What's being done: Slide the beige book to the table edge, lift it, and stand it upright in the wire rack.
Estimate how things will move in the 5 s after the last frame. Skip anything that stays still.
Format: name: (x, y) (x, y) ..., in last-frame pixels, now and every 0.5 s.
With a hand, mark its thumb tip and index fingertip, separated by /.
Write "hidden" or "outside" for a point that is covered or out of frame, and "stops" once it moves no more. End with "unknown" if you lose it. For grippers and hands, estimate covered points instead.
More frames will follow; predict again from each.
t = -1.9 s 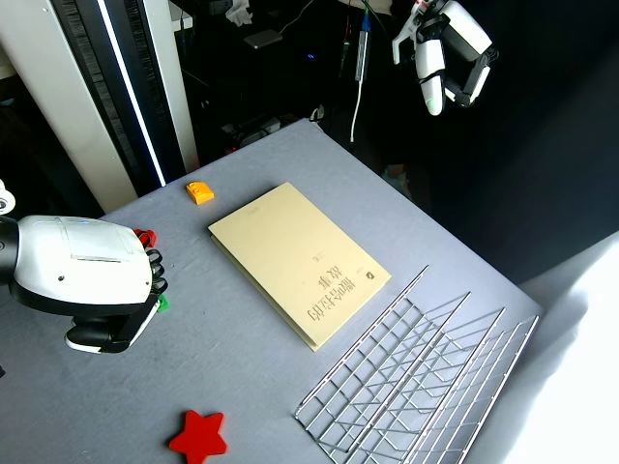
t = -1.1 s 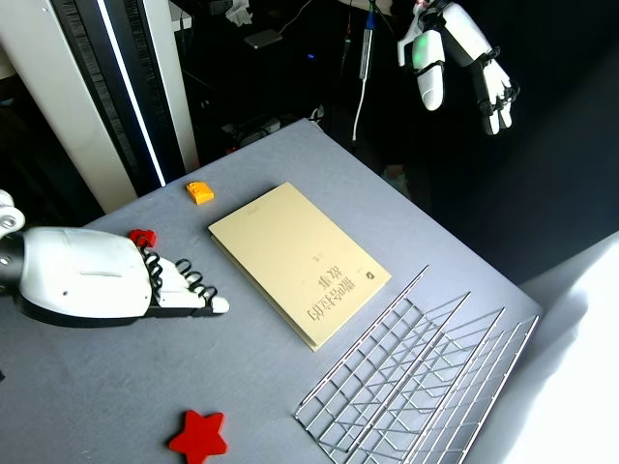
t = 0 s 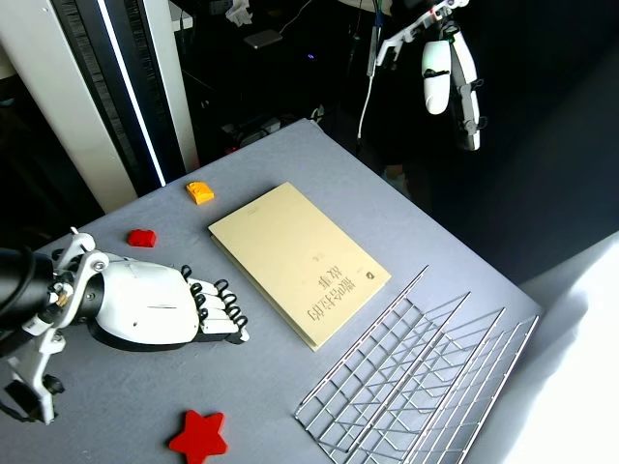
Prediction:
beige book: (299, 265) (310, 256) (321, 247) (332, 238) (347, 226) (362, 215) (368, 211) (377, 205) (382, 201) (387, 196) (391, 193)
left robot hand: (184, 327)/(243, 338) (213, 311)/(265, 321) (242, 296)/(287, 304) (271, 280)/(309, 287) (294, 265)/(328, 272) (317, 249)/(348, 257) (327, 244)/(356, 253) (343, 235)/(369, 245) (348, 227)/(374, 236) (351, 219)/(378, 229) (343, 228)/(372, 238)
right robot hand: (436, 111)/(472, 148) (438, 113)/(469, 148) (439, 115)/(467, 147) (441, 117)/(464, 147) (434, 125)/(451, 153) (427, 132)/(438, 160) (424, 136)/(432, 160) (458, 141)/(455, 162) (447, 142)/(453, 162) (442, 142)/(452, 162) (442, 142)/(453, 163)

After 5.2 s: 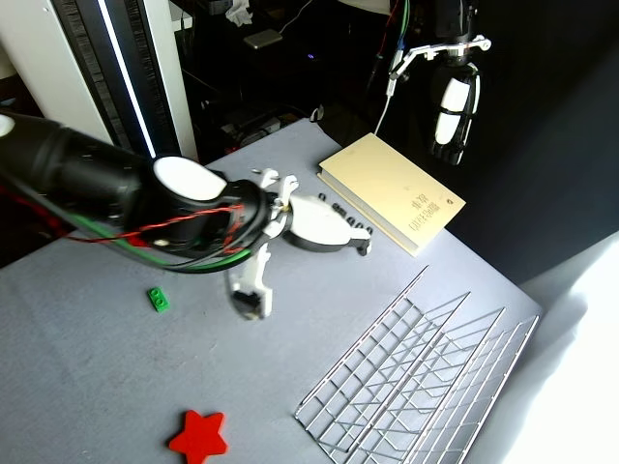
beige book: (391, 193) (391, 193) (391, 193) (391, 193) (391, 193) (390, 194) (390, 194) (389, 193) (387, 191) (386, 189) (404, 183)
left robot hand: (334, 241)/(365, 251) (299, 276)/(343, 286) (280, 280)/(334, 287) (247, 286)/(314, 290) (219, 289)/(299, 292) (198, 288)/(290, 294) (178, 286)/(280, 297) (162, 303)/(267, 321) (151, 332)/(252, 360) (140, 361)/(236, 398) (127, 372)/(215, 422)
right robot hand: (442, 142)/(453, 163) (442, 157)/(456, 178) (438, 166)/(451, 190) (441, 167)/(455, 192) (439, 171)/(455, 194) (430, 179)/(449, 197) (421, 187)/(443, 200) (415, 190)/(438, 200) (412, 188)/(436, 198) (409, 187)/(433, 197) (425, 180)/(451, 192)

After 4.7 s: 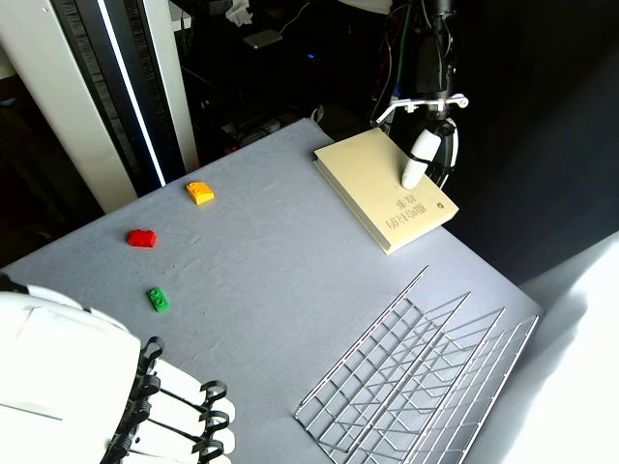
beige book: (385, 188) (417, 180) (473, 148) (529, 116) (568, 88) (566, 70) (549, 67) (523, 92) (524, 122) (516, 153) (502, 181)
left robot hand: (135, 372)/(230, 414) (121, 372)/(205, 427) (146, 349)/(230, 428) (171, 327)/(255, 429) (184, 313)/(261, 435) (182, 310)/(253, 437) (179, 311)/(249, 439) (170, 322)/(236, 452) (170, 334)/(223, 461) (164, 355)/(206, 462) (163, 361)/(204, 462)
right robot hand: (408, 187)/(432, 196) (436, 176)/(464, 188) (489, 129)/(513, 149) (541, 82)/(562, 110) (578, 36)/(601, 70) (576, 8)/(609, 42) (556, 12)/(590, 48) (517, 59)/(556, 86) (514, 110)/(551, 142) (507, 151)/(536, 189) (491, 176)/(515, 220)

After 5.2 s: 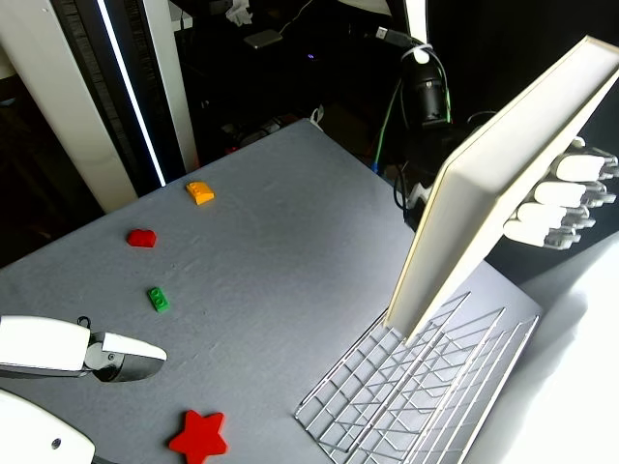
beige book: (496, 190) (486, 216) (475, 229) (464, 238) (452, 247) (442, 253) (433, 260) (424, 263) (415, 265) (411, 265) (409, 273)
metal wire rack: (416, 387) (416, 387) (415, 386) (414, 385) (412, 384) (407, 381) (402, 377) (398, 375) (396, 373) stops
left robot hand: (165, 358)/(208, 462) (165, 358)/(208, 462) (172, 353)/(222, 462) (181, 346)/(239, 462) (190, 340)/(256, 462) (198, 331)/(267, 462) (206, 322)/(276, 462) (208, 318)/(279, 462) stops
right robot hand: (484, 184)/(506, 230) (473, 201)/(495, 253) (461, 209)/(483, 262) (448, 214)/(470, 267) (436, 219)/(457, 272) (427, 226)/(453, 277) (418, 233)/(450, 281) (411, 237)/(442, 285) (405, 239)/(434, 287) (408, 229)/(442, 281) (435, 184)/(497, 257)

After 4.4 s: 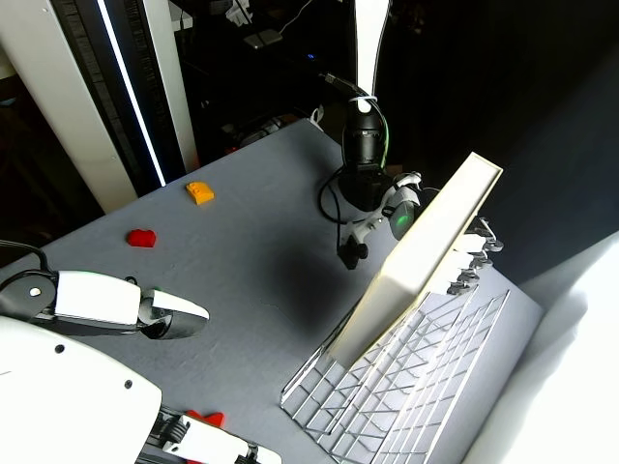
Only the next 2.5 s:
beige book: (412, 264) (409, 272) (406, 279) stops
left robot hand: (208, 316)/(280, 462) (207, 316)/(279, 462) (205, 316)/(277, 462) (215, 312)/(293, 462) (233, 276)/(330, 432) (251, 211)/(376, 359)
right robot hand: (402, 238)/(430, 286) (430, 193)/(486, 262) (457, 148)/(542, 237) (484, 96)/(583, 179) (475, 68)/(601, 121) (432, 81)/(538, 125)

